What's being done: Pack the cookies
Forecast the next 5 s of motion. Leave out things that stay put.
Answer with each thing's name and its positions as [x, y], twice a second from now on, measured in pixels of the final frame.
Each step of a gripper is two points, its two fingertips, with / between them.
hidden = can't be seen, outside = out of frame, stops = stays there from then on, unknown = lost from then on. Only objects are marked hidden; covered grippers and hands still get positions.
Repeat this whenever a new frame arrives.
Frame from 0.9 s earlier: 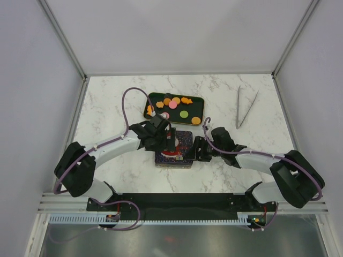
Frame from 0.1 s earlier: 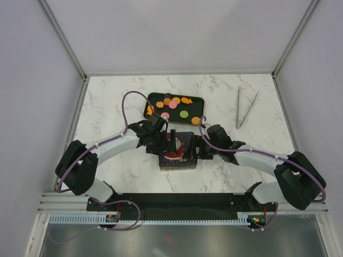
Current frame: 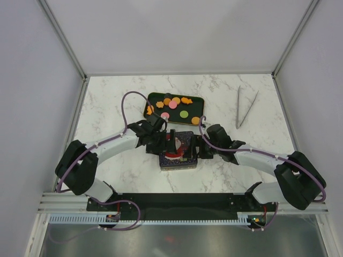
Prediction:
robot's left gripper: [160, 154]/[176, 153] [162, 155]/[176, 153] [163, 155]/[177, 153] [164, 156]/[177, 154] [164, 156]/[177, 154] [164, 156]/[177, 154] [162, 159]/[176, 157] [159, 160]/[174, 158] [160, 160]/[175, 157] [153, 146]/[168, 143] [147, 128]/[162, 128]
robot's right gripper: [183, 156]/[196, 156] [185, 151]/[198, 150] [186, 149]/[199, 147] [187, 149]/[200, 148] [194, 150]/[207, 150] [194, 154]/[203, 157] [196, 152]/[199, 153] [191, 151]/[195, 152] [191, 151]/[199, 153] [193, 132]/[207, 134] [201, 109]/[218, 111]

